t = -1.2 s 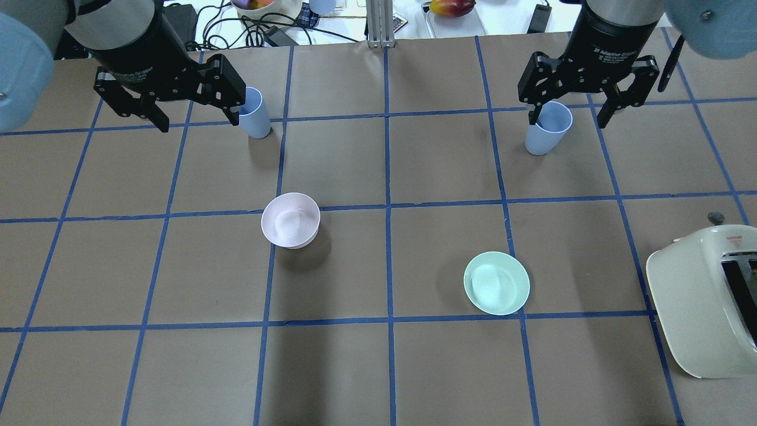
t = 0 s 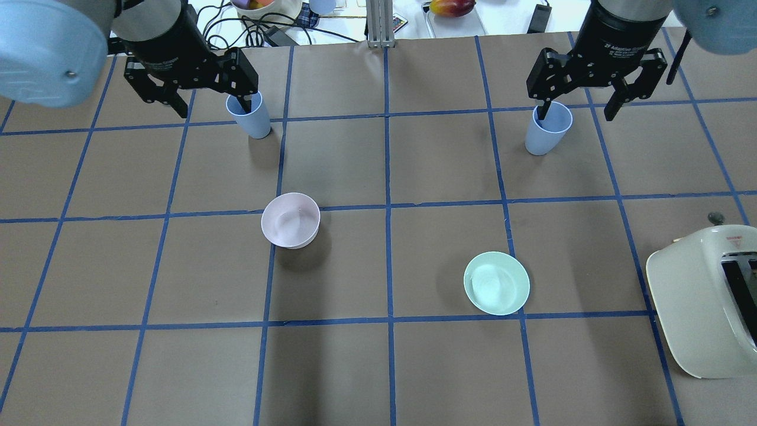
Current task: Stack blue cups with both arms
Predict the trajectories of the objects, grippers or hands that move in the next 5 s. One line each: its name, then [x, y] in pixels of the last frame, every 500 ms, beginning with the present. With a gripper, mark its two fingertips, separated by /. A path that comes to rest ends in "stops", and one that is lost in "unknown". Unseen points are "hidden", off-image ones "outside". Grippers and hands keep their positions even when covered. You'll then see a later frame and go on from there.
blue cup: [250, 112] [250, 112] [249, 112] [248, 110] [262, 113] [327, 133] [363, 196] [378, 217] [382, 221] stops
blue cup: [548, 128] [548, 128] [548, 128] [548, 128] [547, 128] [546, 126] [545, 114] [523, 110] [509, 116] [455, 143] [393, 174]
robot's left gripper: [189, 114]/[247, 109] [222, 92]/[267, 99] [234, 94]/[271, 107] [246, 104]/[266, 111] [267, 100]/[269, 101] [346, 124]/[348, 124] [379, 179]/[381, 179] [397, 208]/[402, 207] [359, 193]/[395, 179] [273, 182]/[329, 174] [216, 160]/[277, 162]
robot's right gripper: [542, 115]/[603, 117] [563, 92]/[614, 92] [553, 99]/[598, 99] [548, 113]/[590, 114] [548, 127]/[579, 127] [562, 125]/[565, 126] [563, 115]/[565, 115] [542, 109]/[544, 109] [529, 115]/[531, 115] [470, 134]/[472, 134] [410, 169]/[412, 169]

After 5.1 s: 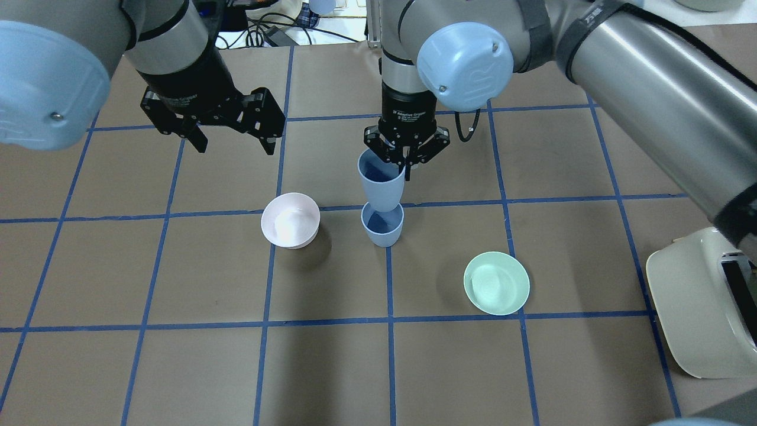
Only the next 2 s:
blue cup: [382, 180] [376, 194] [380, 205] stops
robot's left gripper: [209, 150]/[270, 152] [183, 130]/[244, 128] stops
robot's right gripper: [404, 176]/[407, 176] [397, 192]/[399, 192] [398, 199]/[402, 199] [386, 188]/[424, 189] [442, 124]/[494, 125]

